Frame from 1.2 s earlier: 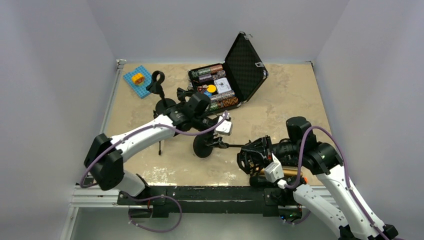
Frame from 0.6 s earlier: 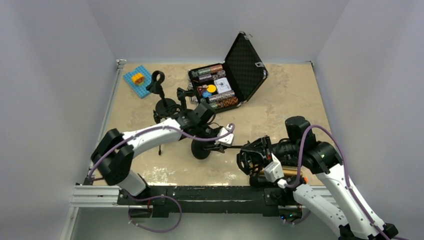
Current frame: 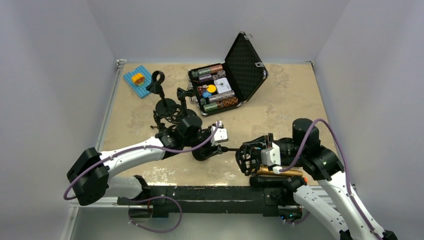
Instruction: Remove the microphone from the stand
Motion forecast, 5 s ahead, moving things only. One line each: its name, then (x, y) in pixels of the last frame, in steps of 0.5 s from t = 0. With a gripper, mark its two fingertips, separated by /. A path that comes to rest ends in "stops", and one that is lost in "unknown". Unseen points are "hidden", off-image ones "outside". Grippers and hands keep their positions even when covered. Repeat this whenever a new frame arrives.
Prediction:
black microphone stand with shock mount: (228, 154) (227, 153) (226, 152) (229, 154) (230, 157) (227, 150) (229, 153) (229, 154) (227, 146) (227, 148) (228, 153)
robot's left gripper: (220, 140)/(222, 151) (228, 145)/(224, 154) (221, 144)/(221, 149) (218, 139)/(220, 152) (228, 150)/(223, 158) (224, 140)/(224, 145) (221, 139)/(221, 151) (228, 149)/(225, 154) (226, 143)/(226, 148) (223, 135)/(226, 147) (232, 139)/(229, 149)
robot's right gripper: (243, 149)/(243, 144) (246, 155)/(244, 150) (242, 143)/(242, 137) (245, 147)/(244, 142) (246, 153)/(244, 148) (243, 132)/(243, 127) (244, 144)/(243, 138) (245, 150)/(243, 146) (242, 136)/(242, 131) (240, 133)/(240, 128) (244, 144)/(243, 139)

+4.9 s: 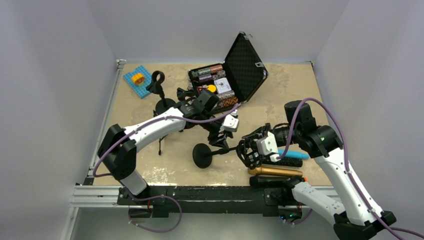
black microphone stand with shock mount: (228, 153) (229, 154) (227, 153) (232, 140) (236, 127) (239, 123) (234, 122) (227, 123) (225, 124) stops
robot's left gripper: (232, 138)/(229, 148) (229, 144)/(225, 154) (226, 149)/(225, 152) (222, 145)/(222, 150) (221, 124)/(222, 135) (207, 130)/(207, 142) (199, 130)/(199, 143) (194, 128)/(196, 143) (188, 111)/(195, 132) (175, 93)/(188, 116) (167, 95)/(181, 118)
robot's right gripper: (244, 143)/(242, 138) (245, 145)/(243, 140) (244, 143)/(243, 138) (242, 122)/(243, 118) (247, 110)/(249, 105) (244, 102)/(246, 97) (230, 99)/(231, 94) (227, 107)/(233, 87) (233, 91)/(247, 73) (239, 86)/(257, 72) (230, 110)/(243, 97)

